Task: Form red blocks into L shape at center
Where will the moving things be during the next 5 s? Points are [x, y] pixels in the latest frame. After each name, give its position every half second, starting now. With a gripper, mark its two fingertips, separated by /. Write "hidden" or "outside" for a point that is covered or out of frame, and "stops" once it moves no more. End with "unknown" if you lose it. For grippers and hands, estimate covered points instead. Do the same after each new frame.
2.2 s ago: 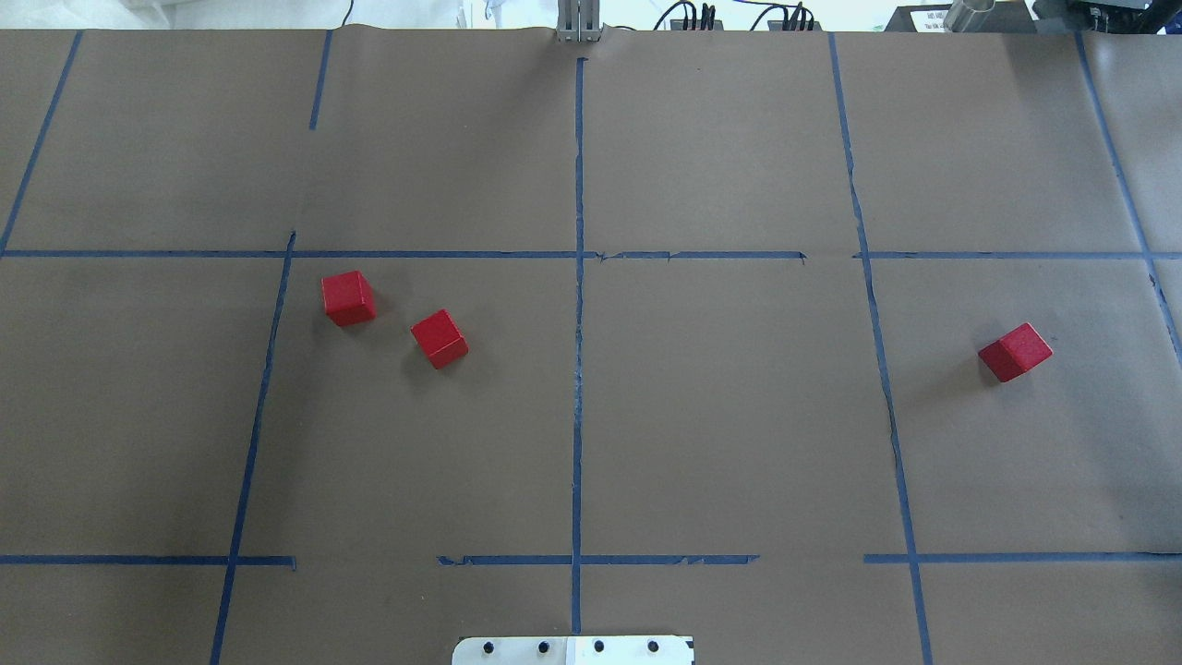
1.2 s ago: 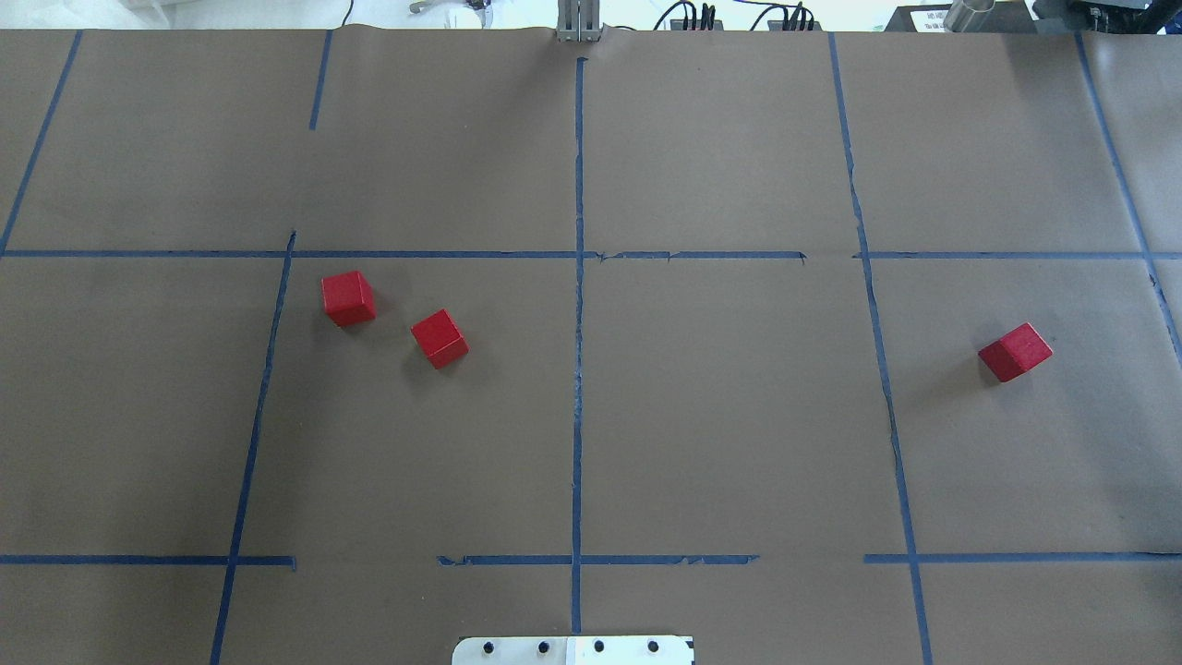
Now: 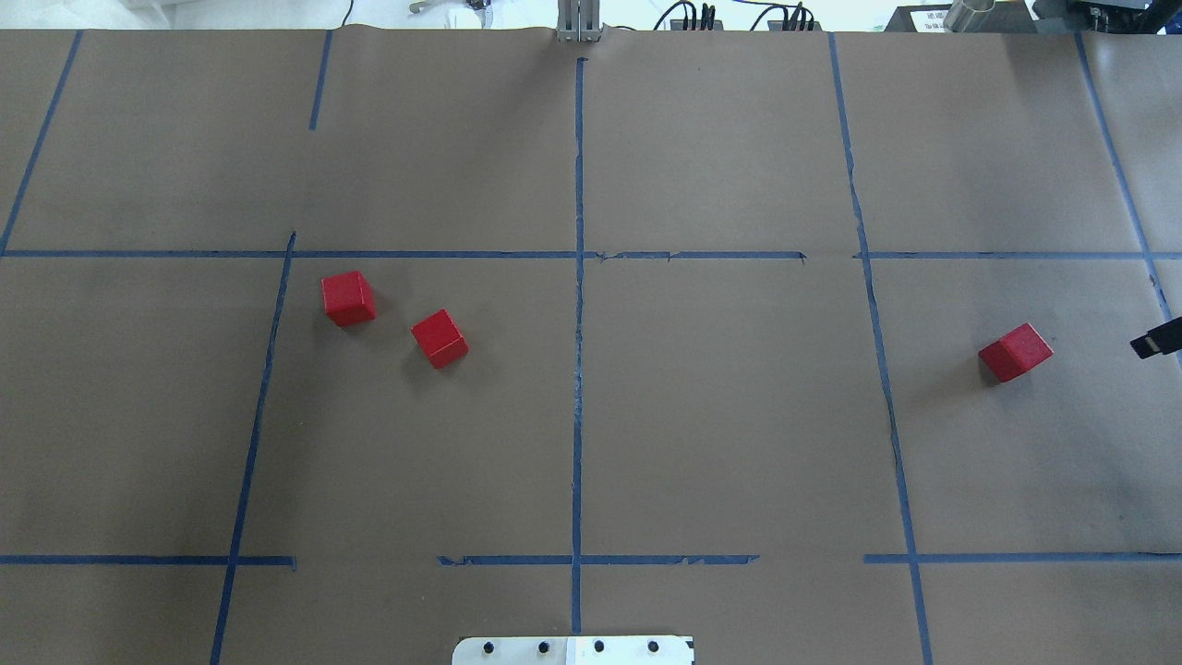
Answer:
red block: [1016, 351] [1016, 351] [1016, 351] [1016, 351] [1016, 351] [923, 357] [824, 363] [721, 373] [607, 399] [580, 406] [574, 409]
robot's right gripper: [1101, 357]/[1156, 325] [1044, 360]/[1099, 328] [1004, 356]/[1061, 331] [987, 356]/[1043, 331] [989, 364]/[1043, 339] [988, 360]/[1021, 345] [876, 336]/[913, 328] [692, 371]/[733, 372] [578, 394]/[621, 399] [554, 404]/[596, 410] [552, 406]/[593, 411]

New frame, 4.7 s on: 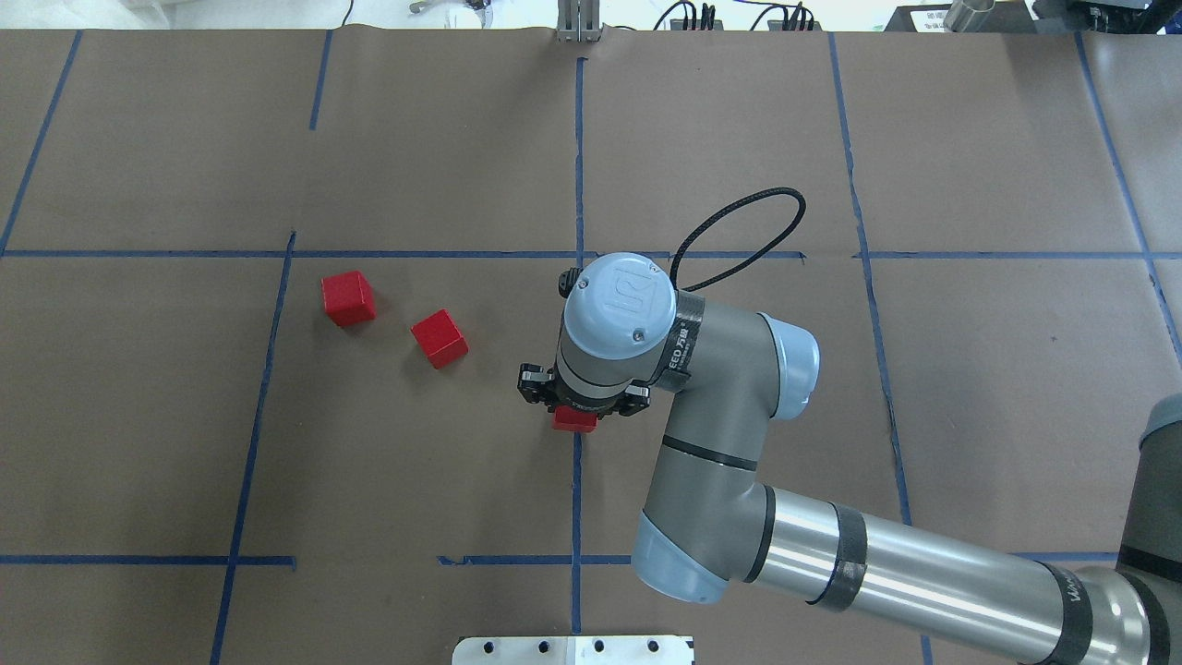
robot's left gripper: outside outside outside outside outside outside outside [159, 315]/[223, 298] [375, 380]/[441, 343] [400, 387]/[462, 347] [406, 367]/[466, 329]
robot's right gripper: [553, 405]/[595, 411] [553, 407]/[594, 412] [554, 408]/[595, 413] [555, 410]/[597, 415] [543, 408]/[613, 416] [541, 386]/[615, 395] [611, 388]/[688, 399] [664, 394]/[740, 406] [686, 393]/[762, 405] stops

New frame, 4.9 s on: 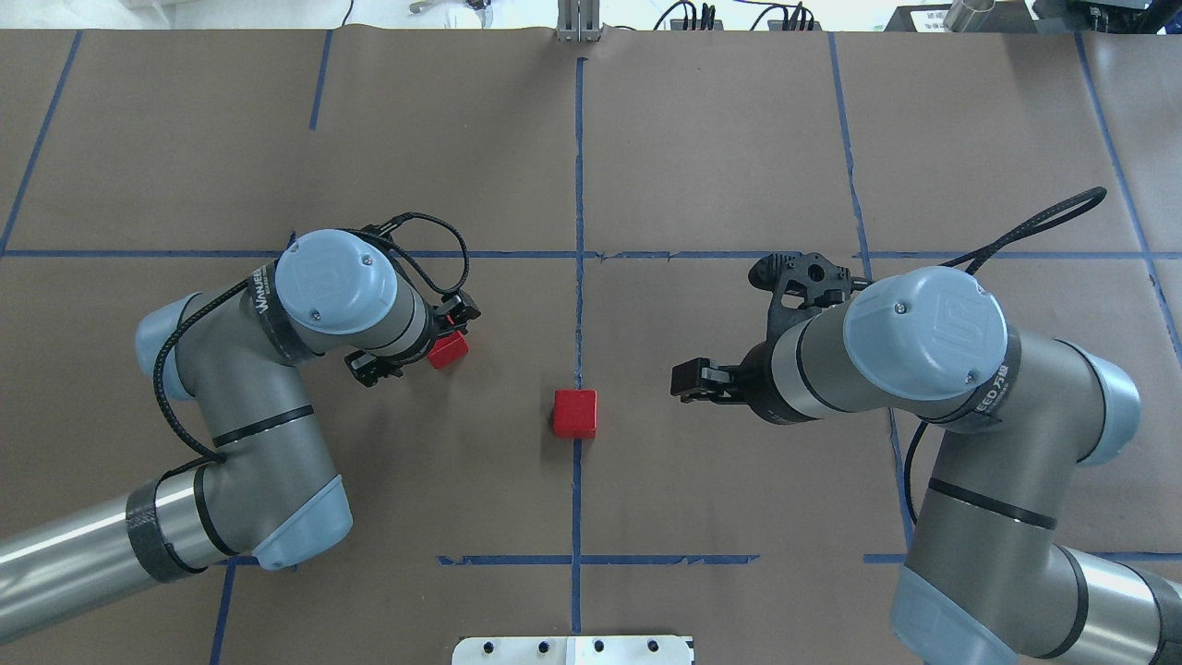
red block: [440, 338] [441, 339] [448, 333] [480, 319] [528, 328] [551, 349] [571, 369] stops
robot's left gripper: [406, 371]/[465, 331] [412, 360]/[471, 323] [424, 346]/[461, 323] [463, 313]/[501, 296] [523, 333]/[564, 325] [550, 360]/[591, 356] [557, 371]/[599, 367] [558, 374]/[600, 370] stops
robot's right gripper: [686, 394]/[762, 406] [687, 394]/[763, 407] [687, 395]/[762, 407] [690, 385]/[767, 398] [726, 370]/[803, 385] stops

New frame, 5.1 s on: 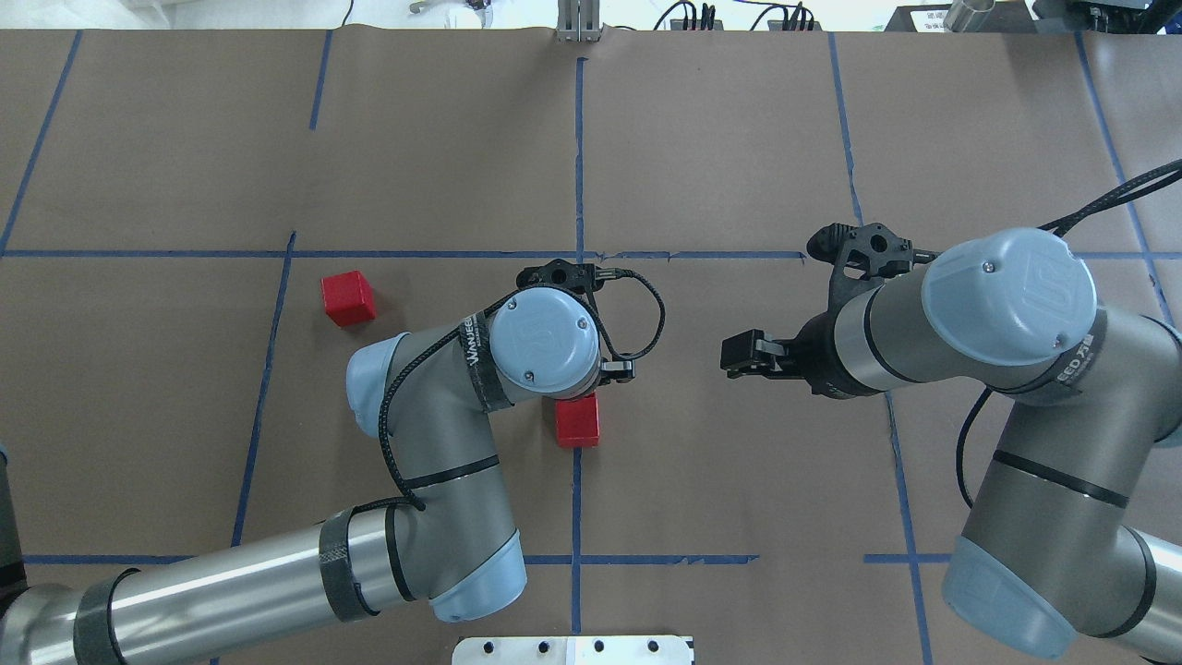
red block: [347, 297] [347, 297] [347, 297] hidden [347, 297] [347, 297] [347, 297] [347, 297] [347, 297] [353, 296] [382, 288]
robot's left gripper: [558, 380]/[608, 378] [552, 382]/[623, 378] [540, 350]/[610, 343] [465, 295]/[534, 282] [375, 263]/[441, 240] [322, 279]/[387, 253] [310, 293]/[375, 269] [314, 296]/[371, 275] [322, 296]/[372, 278] [337, 293]/[375, 280] [365, 282]/[401, 262]

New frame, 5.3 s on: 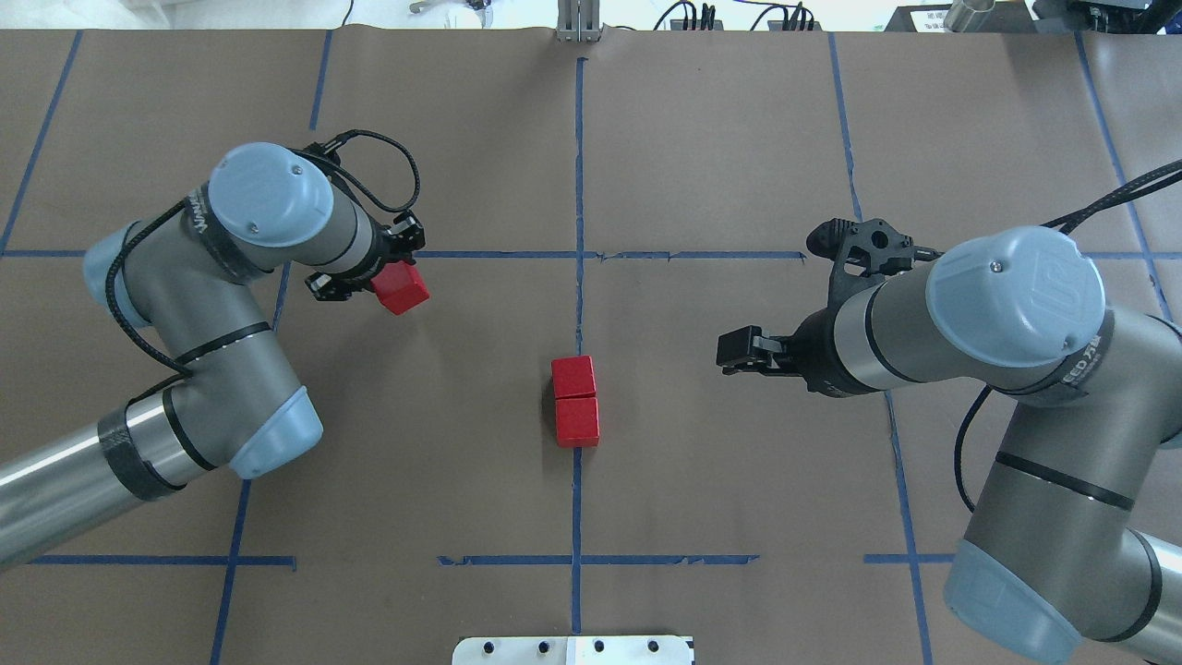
red block: [397, 284] [486, 357] [501, 369] [516, 374] [526, 377] stops
robot's left gripper: [400, 303]/[432, 276] [464, 369]/[481, 329] [479, 392]/[486, 350] [506, 391]/[507, 350] [517, 398]/[516, 357] [522, 400]/[521, 359] [524, 404]/[523, 363] [523, 405]/[523, 363] [524, 414]/[523, 345] [525, 402]/[529, 330] [430, 406]/[470, 333]
robot's right gripper: [728, 366]/[805, 382] [731, 368]/[808, 383] [733, 368]/[810, 384] [730, 366]/[807, 382] [729, 366]/[806, 382] [729, 366]/[806, 382] [731, 367]/[808, 383] [733, 368]/[809, 384] [732, 369]/[809, 384] [736, 367]/[813, 383] [807, 342]/[884, 359]

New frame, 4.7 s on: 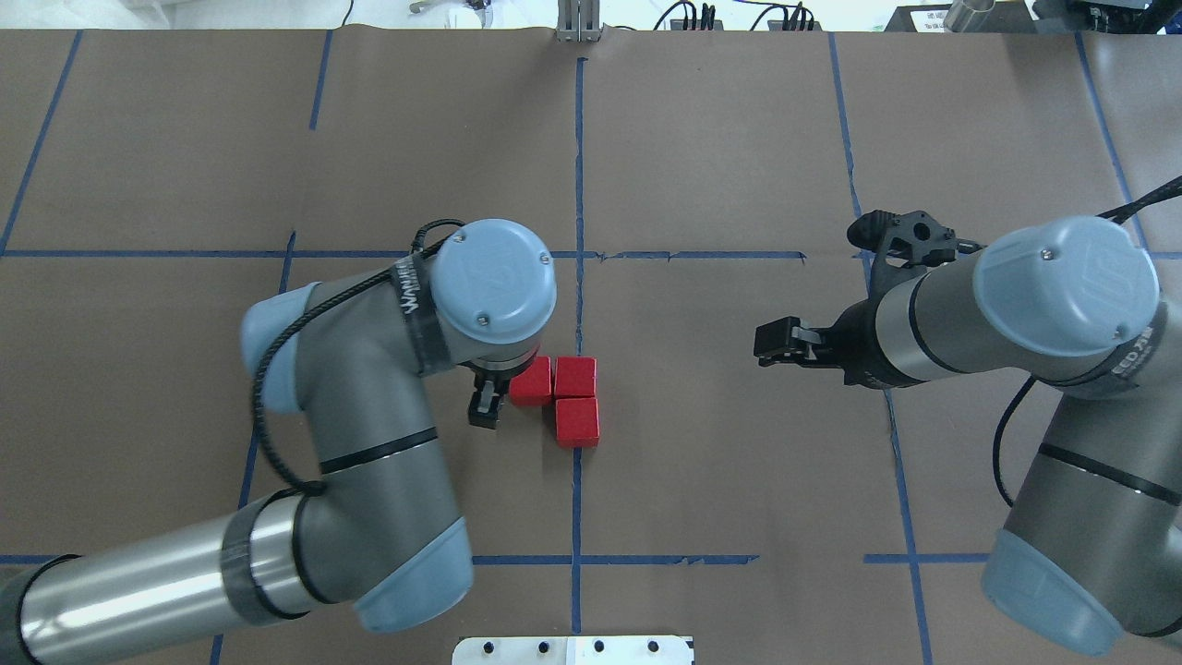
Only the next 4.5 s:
robot's left gripper: [494, 402]/[511, 327] [351, 401]/[413, 340] [124, 362]/[217, 334] outside outside outside outside outside outside outside
robot's right gripper: [763, 358]/[840, 375] [870, 327]/[949, 341] [1048, 332]/[1131, 339] outside outside outside outside outside stops

